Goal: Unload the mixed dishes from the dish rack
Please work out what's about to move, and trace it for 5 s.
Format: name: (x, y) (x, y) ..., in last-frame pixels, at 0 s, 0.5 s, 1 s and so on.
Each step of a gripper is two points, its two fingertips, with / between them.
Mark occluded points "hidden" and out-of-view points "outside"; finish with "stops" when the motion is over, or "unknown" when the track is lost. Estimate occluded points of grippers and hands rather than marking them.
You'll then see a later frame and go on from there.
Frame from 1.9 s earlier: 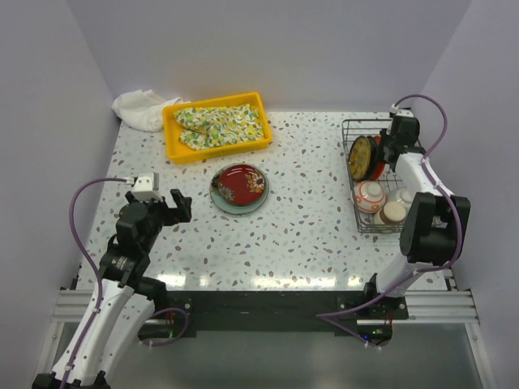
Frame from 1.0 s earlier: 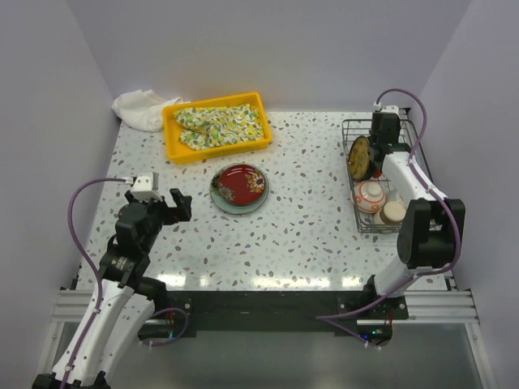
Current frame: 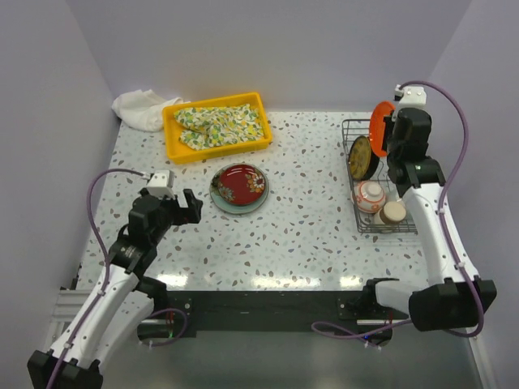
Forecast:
orange plate: (381, 129) (322, 148) (275, 172) (269, 173) (265, 173) (258, 176) (243, 177) (241, 180) stops
robot's left gripper: (173, 200)/(201, 201) (199, 183)/(224, 187) (224, 174)/(247, 178) (234, 177)/(250, 178) (246, 175)/(247, 175) (235, 174)/(235, 174) (223, 179)/(224, 178) (219, 183)/(228, 180) (209, 184)/(228, 180) (182, 180)/(209, 181) (160, 196)/(189, 196)
robot's right gripper: (396, 133)/(399, 133) (338, 152)/(339, 152) (291, 175)/(292, 175) (280, 175)/(281, 175) (280, 176)/(281, 177) (284, 179)/(303, 182) (297, 184)/(319, 184) (303, 184)/(327, 184) (328, 167)/(359, 166) (371, 153)/(401, 158) (383, 154)/(400, 158)

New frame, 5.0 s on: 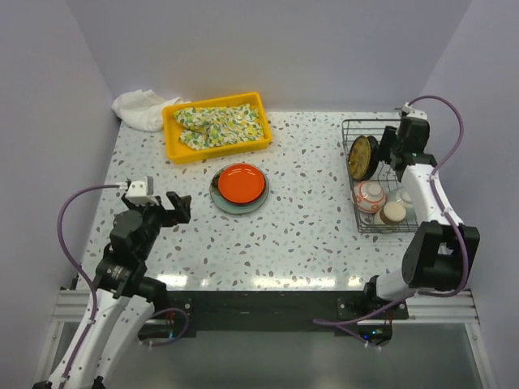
black plate: (369, 158) (369, 158) (369, 158) (369, 156) (376, 146) (368, 135) (329, 147) (281, 171) (266, 173) (258, 175) (248, 175)
robot's left gripper: (160, 196)/(189, 196) (162, 197)/(191, 197) (162, 197)/(191, 197) (162, 197)/(191, 197) (162, 197)/(191, 197) (173, 197)/(200, 198) (201, 185)/(226, 188) (224, 176)/(247, 178) (234, 174)/(249, 173) (244, 177)/(245, 177) (227, 177)/(228, 176)
robot's right gripper: (383, 153)/(399, 157) (376, 150)/(385, 152) (375, 154)/(379, 155) (375, 151)/(378, 152) (390, 138)/(392, 138) (397, 130)/(400, 130) (341, 152)/(343, 153) (295, 173)/(296, 174) (281, 174)/(282, 175) (279, 178)/(280, 178) (280, 178)/(297, 183)

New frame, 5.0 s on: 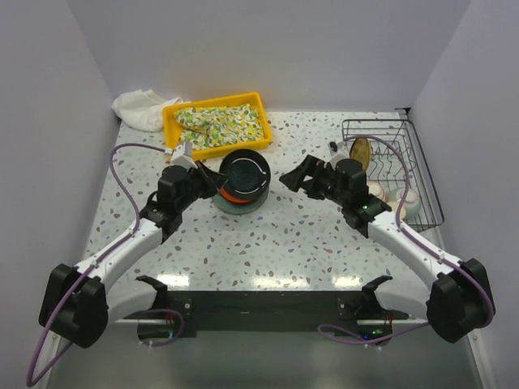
yellow patterned plate: (359, 158) (359, 158) (359, 158) (359, 158) (359, 158) (359, 158) (359, 158) (358, 153) (360, 142) (346, 142) (314, 160)
robot's left gripper: (226, 176)/(227, 176) (223, 181)/(224, 181) (221, 184)/(229, 180) (210, 184)/(230, 179) (188, 179)/(215, 180) (156, 194)/(186, 194) (157, 196)/(187, 197) (155, 195)/(185, 195) (157, 195)/(187, 195) (177, 192)/(204, 192) (202, 178)/(227, 179)
robot's right gripper: (281, 178)/(299, 184) (292, 186)/(315, 190) (297, 187)/(322, 190) (310, 176)/(339, 176) (343, 159)/(374, 162) (361, 156)/(385, 160) (362, 156)/(372, 157) (366, 157)/(369, 157) (372, 142)/(374, 142) (370, 136)/(373, 136) (326, 163)/(328, 163)

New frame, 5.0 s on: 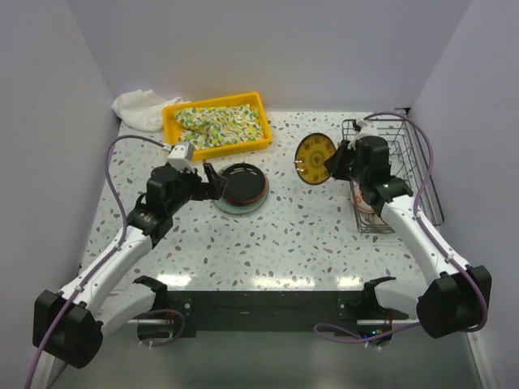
yellow patterned plate: (315, 159) (288, 177) (276, 182) (274, 181) (266, 181) (253, 178) (242, 177) (241, 180) stops
robot's left gripper: (201, 178)/(226, 180) (226, 182)/(249, 183) (238, 182)/(254, 182) (250, 186)/(256, 186) (254, 186)/(254, 186) (227, 180)/(228, 180) (224, 180)/(224, 179) (221, 181)/(229, 178) (216, 184)/(231, 179) (207, 180)/(229, 178) (173, 189)/(201, 189)
robot's right gripper: (326, 163)/(328, 163) (295, 183)/(296, 184) (286, 186)/(287, 186) (284, 186)/(285, 187) (282, 187)/(288, 190) (290, 190)/(309, 194) (296, 193)/(318, 196) (297, 194)/(320, 196) (299, 189)/(323, 191) (312, 177)/(340, 177) (352, 170)/(382, 174)

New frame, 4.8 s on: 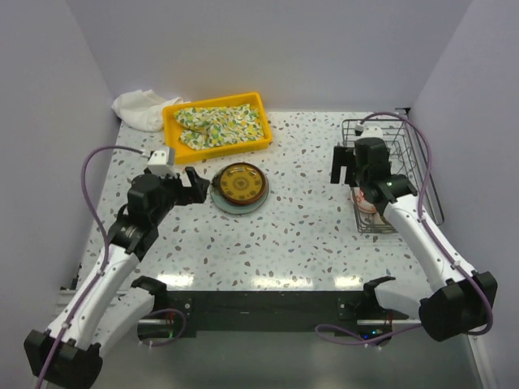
cream and brown cup: (391, 214) (391, 214) (391, 214) (391, 214) (391, 214) (388, 214) (388, 210) (385, 191) (351, 167) (302, 173) (278, 177)
robot's left gripper: (181, 180)/(208, 181) (165, 195)/(194, 195) (166, 196)/(194, 196) (170, 195)/(199, 196) (172, 195)/(201, 197) (172, 195)/(201, 197) (176, 196)/(204, 199) (184, 197)/(211, 202) (207, 183)/(231, 188) (236, 174)/(255, 179) (257, 175)/(270, 179)
robot's right gripper: (338, 172)/(368, 172) (369, 173)/(399, 180) (373, 187)/(402, 195) (380, 199)/(409, 208) (376, 208)/(404, 217) (377, 211)/(399, 219) (382, 204)/(405, 212) (382, 185)/(405, 194) (348, 164)/(368, 168) (299, 174)/(310, 175) (280, 176)/(287, 177)

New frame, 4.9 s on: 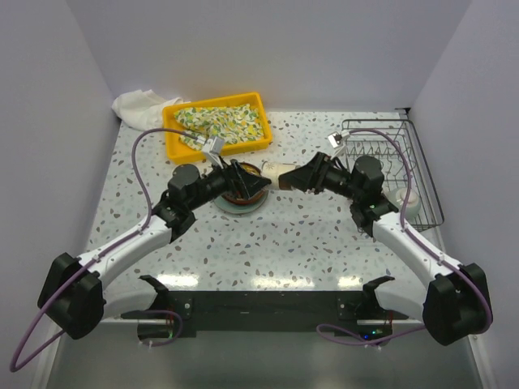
cream and brown cup: (278, 176) (276, 183) (273, 188) (267, 183) (226, 175) (190, 170) (169, 174) (163, 175) stops
robot's left gripper: (256, 175)/(270, 180) (265, 178)/(269, 179) (265, 184)/(267, 184) (260, 180)/(260, 180) (232, 161)/(233, 161) (187, 165)/(187, 165) (171, 166)/(171, 166) (162, 166)/(178, 166) (155, 159)/(184, 157) (193, 173)/(222, 183) (192, 203)/(219, 211)
robot's right gripper: (281, 176)/(288, 177) (278, 183)/(283, 184) (277, 189)/(281, 189) (275, 192)/(284, 193) (278, 195)/(291, 194) (287, 195)/(306, 190) (291, 201)/(311, 194) (294, 201)/(316, 193) (329, 178)/(360, 171) (385, 178)/(417, 177) (374, 184)/(400, 196)

